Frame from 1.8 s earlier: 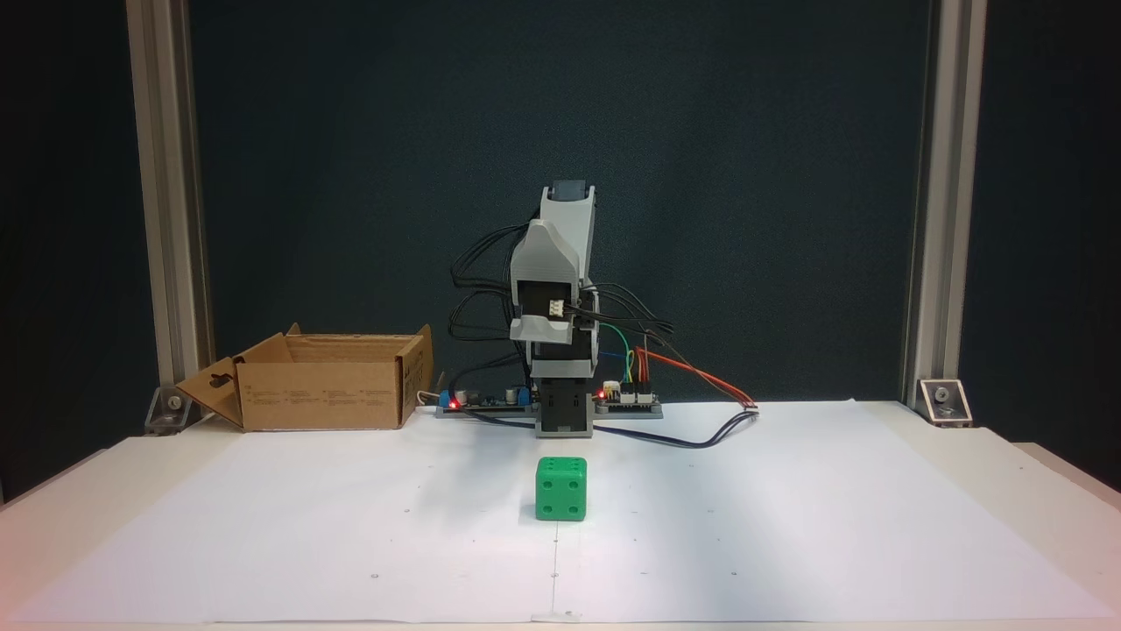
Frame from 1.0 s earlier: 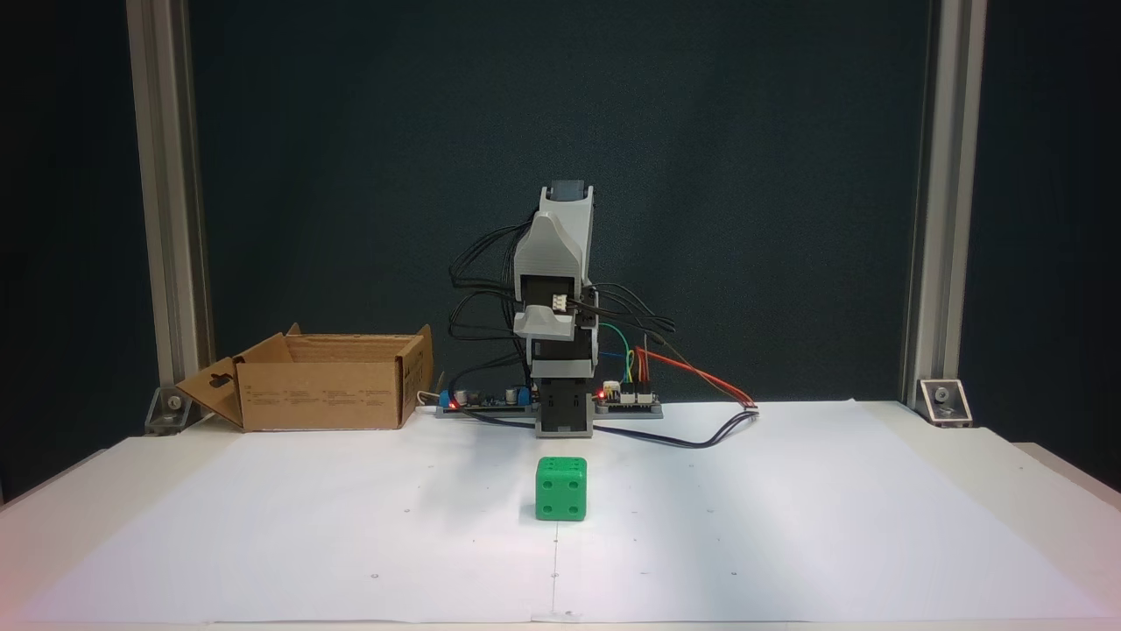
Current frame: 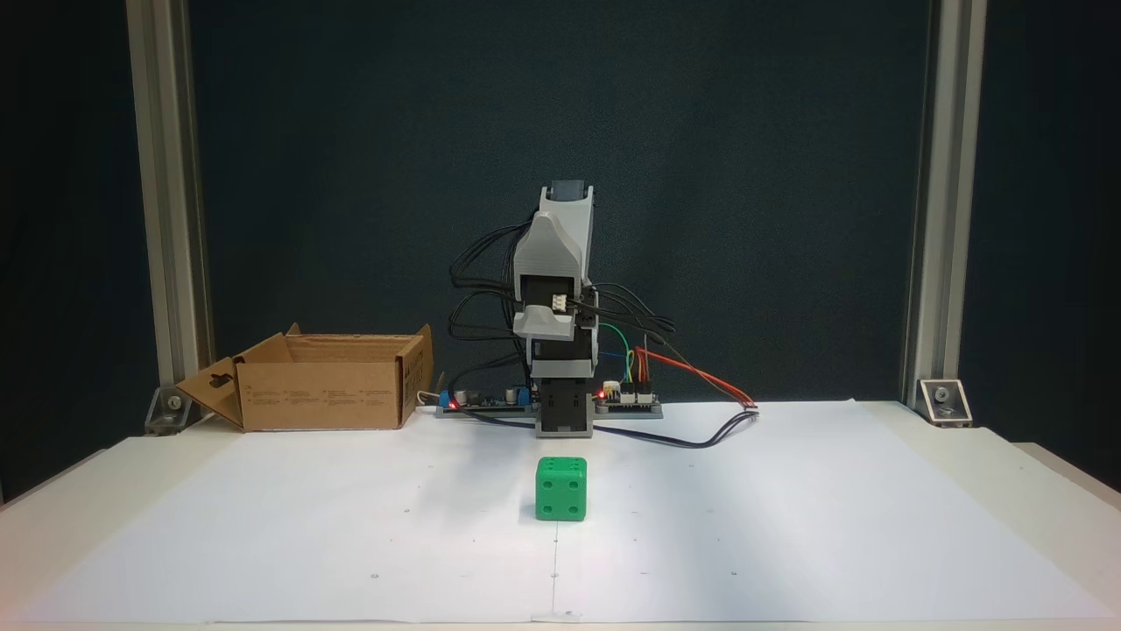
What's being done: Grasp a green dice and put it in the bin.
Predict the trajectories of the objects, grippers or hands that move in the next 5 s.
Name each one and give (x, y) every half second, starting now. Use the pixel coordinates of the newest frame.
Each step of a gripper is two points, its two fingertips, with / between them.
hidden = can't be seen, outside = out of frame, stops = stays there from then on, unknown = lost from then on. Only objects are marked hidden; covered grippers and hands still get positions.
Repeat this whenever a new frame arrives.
gripper: (555, 188)/(547, 251) (554, 188)/(546, 251) (553, 191)/(545, 254) (542, 236)/(537, 314) (534, 187)/(541, 266) (540, 331)/(550, 359) (536, 397)/(548, 408) (557, 402)/(564, 412) (558, 413)/(566, 420) (568, 462)/(573, 462) (570, 523)/(574, 509)

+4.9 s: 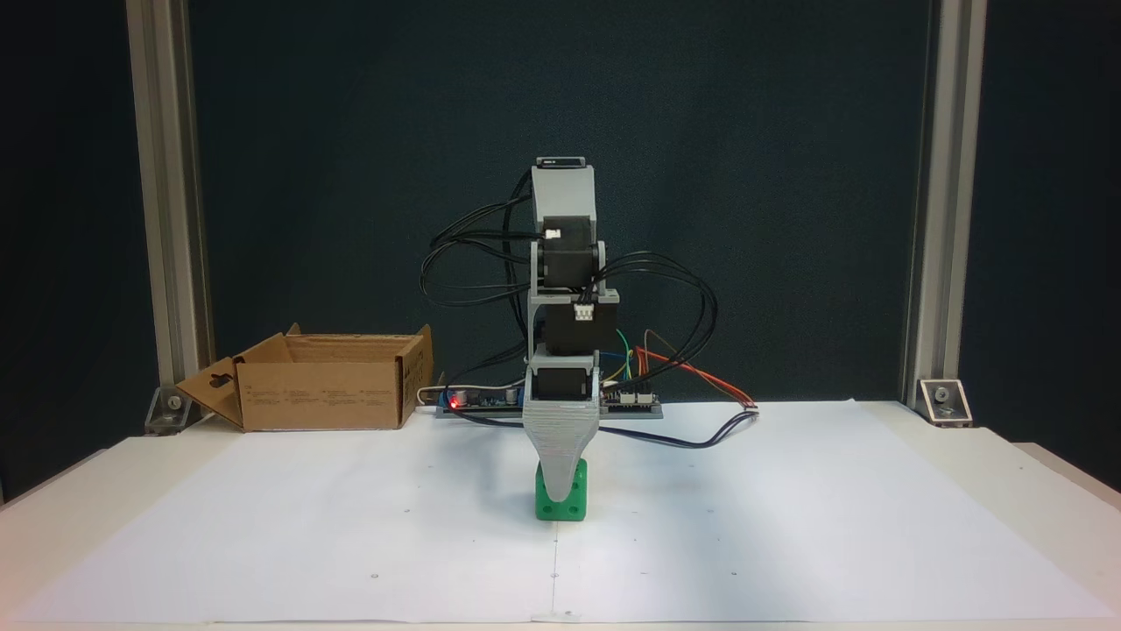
green dice: (560, 489) (560, 489) (560, 489) (560, 489) (560, 489) (490, 396) (403, 280) (350, 249) (350, 319) hidden hidden
gripper: (569, 518)/(574, 504) (569, 535)/(574, 517) (569, 543)/(574, 527) (570, 548)/(574, 537) (558, 550)/(564, 539) (560, 469)/(564, 473) (474, 299)/(486, 323) (262, 181)/(282, 208) (283, 329)/(310, 338) (259, 325)/(305, 342) (180, 150)/(226, 212)

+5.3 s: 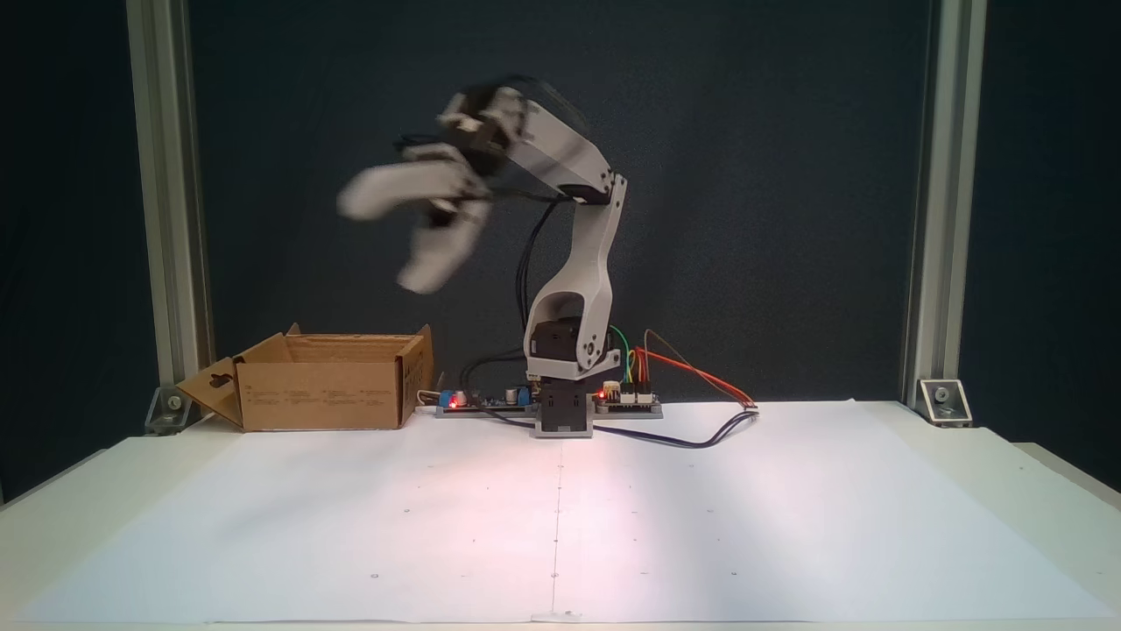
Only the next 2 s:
gripper: (292, 149)/(336, 222) (492, 363)/(510, 409) (522, 339)/(529, 404) (543, 223)/(543, 298) (550, 183)/(548, 245)

